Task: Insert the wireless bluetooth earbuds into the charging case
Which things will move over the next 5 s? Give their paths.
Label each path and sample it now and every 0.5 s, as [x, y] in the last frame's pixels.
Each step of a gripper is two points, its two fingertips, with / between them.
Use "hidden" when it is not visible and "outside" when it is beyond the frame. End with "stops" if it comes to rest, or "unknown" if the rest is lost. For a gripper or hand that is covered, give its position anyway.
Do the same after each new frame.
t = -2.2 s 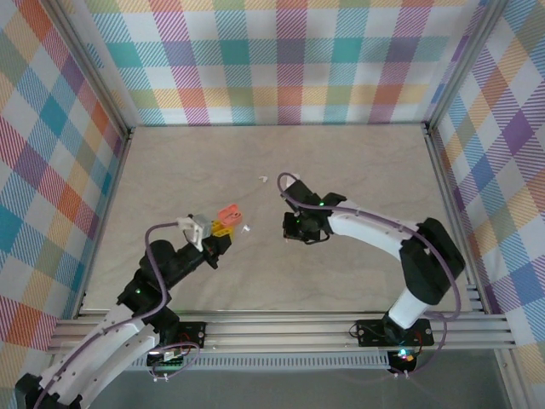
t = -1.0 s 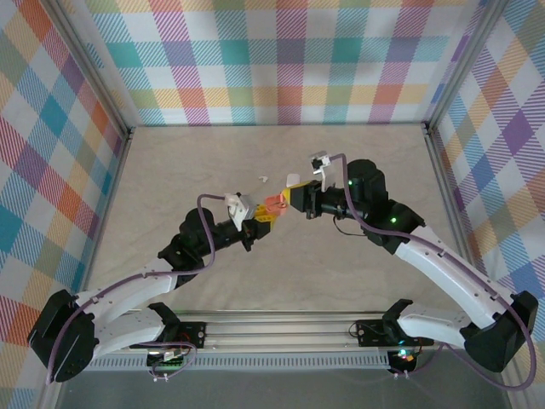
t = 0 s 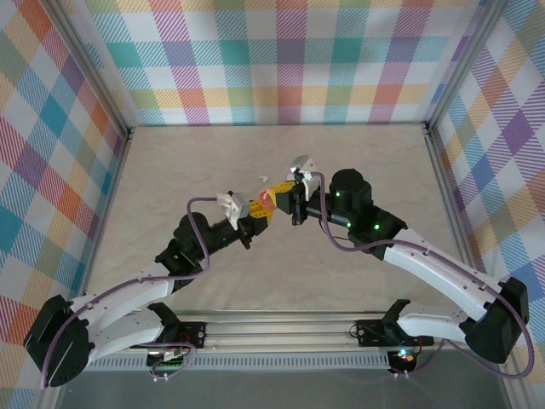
robot's right gripper: [271, 192]/[272, 190] [268, 196]/[269, 195] [265, 199]/[266, 198] [270, 193]/[271, 192] [268, 193]/[269, 192] [267, 194]/[268, 193] [266, 195]/[267, 195] [265, 199]/[266, 198] [264, 203]/[269, 200] [263, 204]/[270, 199] [273, 180]/[277, 178]

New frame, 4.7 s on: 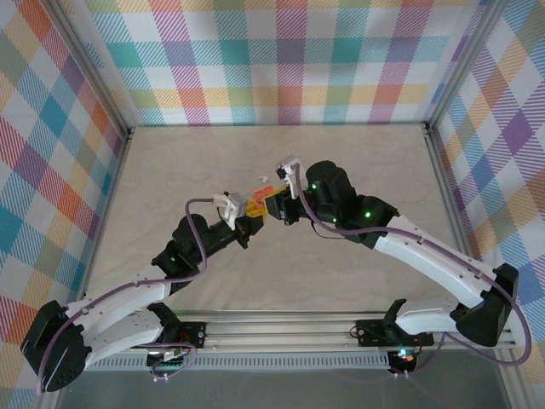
pink charging case: [263, 196] [261, 204] [262, 204] [265, 204] [266, 204] [265, 204] [267, 206] [270, 210] [275, 213] [278, 213] [278, 209]
pink earbud: hidden [267, 204] [265, 205] hidden hidden hidden hidden hidden [284, 215] hidden hidden
robot's left gripper: [262, 206]/[266, 209] [259, 212]/[262, 216] [261, 213]/[264, 217] [263, 214]/[266, 218] [264, 214]/[267, 217] [264, 214]/[267, 217] [264, 215]/[267, 219] [266, 215]/[269, 219] [272, 221]/[274, 225] [275, 218]/[277, 223] [273, 214]/[275, 218]
robot's right gripper: [264, 200]/[269, 196] [280, 170]/[284, 168] [264, 211]/[267, 209] [260, 214]/[261, 213] [258, 212]/[258, 212] [265, 202]/[266, 201] [262, 214]/[264, 212] [262, 213]/[262, 212] [282, 179]/[284, 178] [270, 195]/[272, 195] [274, 203]/[275, 202]

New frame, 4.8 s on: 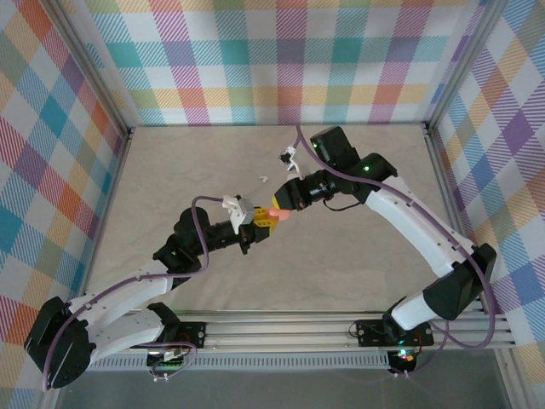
pink charging case: [278, 212] [277, 204] [275, 195] [278, 188] [287, 182] [299, 180] [324, 193] [331, 195] [334, 196] stops
robot's left gripper: [273, 215]/[275, 219] [266, 204]/[268, 207] [271, 194]/[273, 197] [276, 194]/[277, 196] [277, 193]/[278, 195] [249, 187]/[270, 194] [230, 207]/[257, 212] [230, 211]/[257, 218] [230, 212]/[257, 218] [226, 210]/[254, 216] [221, 214]/[249, 220]
robot's right gripper: [273, 204]/[274, 203] [286, 197]/[294, 194] [281, 188]/[289, 183] [279, 192]/[282, 188] [281, 191]/[281, 190] [303, 174]/[306, 175] [322, 192]/[325, 195] [331, 195]/[335, 198] [337, 198]/[348, 205] [321, 184]/[336, 186] [289, 176]/[307, 176]

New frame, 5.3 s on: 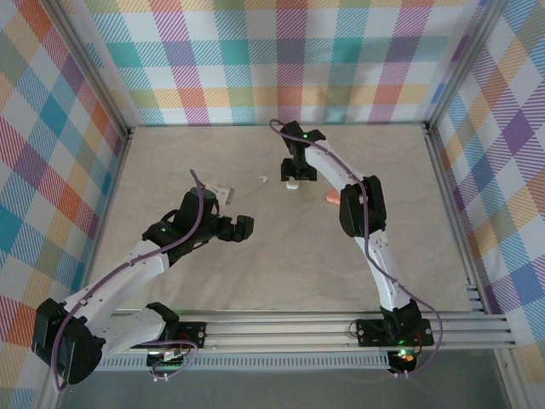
white charging case: [293, 181] [294, 184] [304, 212] [309, 231] [305, 231] [302, 229] [302, 228] [302, 227] [301, 226] [295, 210] [300, 202]
robot's left gripper: [220, 214]/[249, 221] [219, 217]/[248, 224] [219, 223]/[246, 230] [223, 224]/[249, 230] [224, 228]/[250, 233] [222, 228]/[249, 233] [223, 230]/[249, 234] [225, 229]/[251, 235] [224, 231]/[250, 238] [250, 224]/[268, 236] [275, 204]/[288, 211]
robot's right gripper: [288, 179]/[306, 179] [288, 184]/[298, 184] [302, 214]/[313, 216] [296, 229]/[315, 235] [294, 235]/[312, 240] [276, 224]/[292, 227] [294, 223]/[316, 226] [291, 224]/[312, 228] [293, 224]/[310, 226] [286, 206]/[302, 212] [286, 194]/[300, 203]

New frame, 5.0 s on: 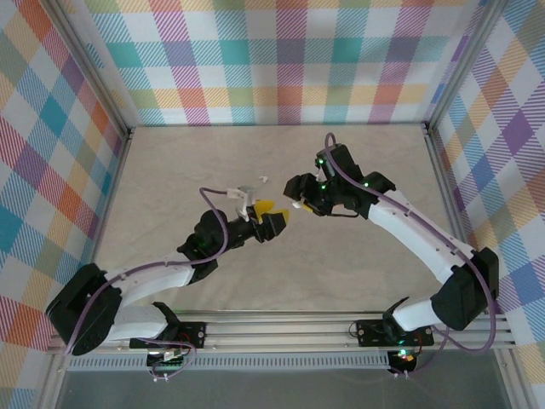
white charging case: [300, 202] [298, 199] hidden hidden [264, 174] [263, 175] [262, 174] [268, 181] [280, 185] [283, 192] [283, 194]
robot's left gripper: [274, 204]/[288, 212] [291, 193]/[300, 199] [297, 192]/[300, 194] [277, 179]/[279, 180] [267, 178]/[268, 179] [265, 176]/[265, 176] [263, 174]/[264, 174] [241, 178]/[248, 179] [250, 191]/[257, 206] [264, 194]/[268, 203] [277, 193]/[280, 200]
robot's right gripper: [286, 194]/[300, 203] [288, 190]/[301, 200] [287, 189]/[300, 199] [294, 178]/[304, 184] [277, 169]/[282, 172] [271, 173]/[273, 176] [269, 173]/[270, 174] [278, 176]/[280, 176] [288, 184]/[289, 181] [289, 190]/[290, 187] [289, 192]/[290, 189]

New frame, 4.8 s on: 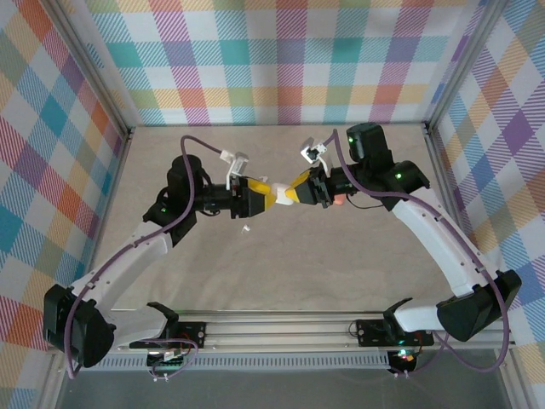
white charging case: [283, 193] [283, 194] [277, 198] [272, 201] [266, 204] [255, 204] [242, 209] [237, 215] [235, 220] stops
robot's left gripper: [272, 192]/[275, 199] [281, 196]/[283, 202] [279, 200]/[280, 202] [271, 210]/[272, 213] [265, 211]/[266, 214] [254, 211]/[256, 213] [240, 215]/[242, 217] [235, 224]/[237, 226] [234, 227]/[236, 229] stops
robot's right gripper: [289, 192]/[290, 189] [289, 193]/[290, 189] [288, 195]/[290, 189] [284, 193]/[287, 187] [276, 196]/[280, 191] [275, 185]/[281, 180] [281, 181]/[290, 181] [260, 220]/[269, 220] [248, 224]/[255, 223] [242, 228]/[249, 226] [244, 232]/[250, 228]

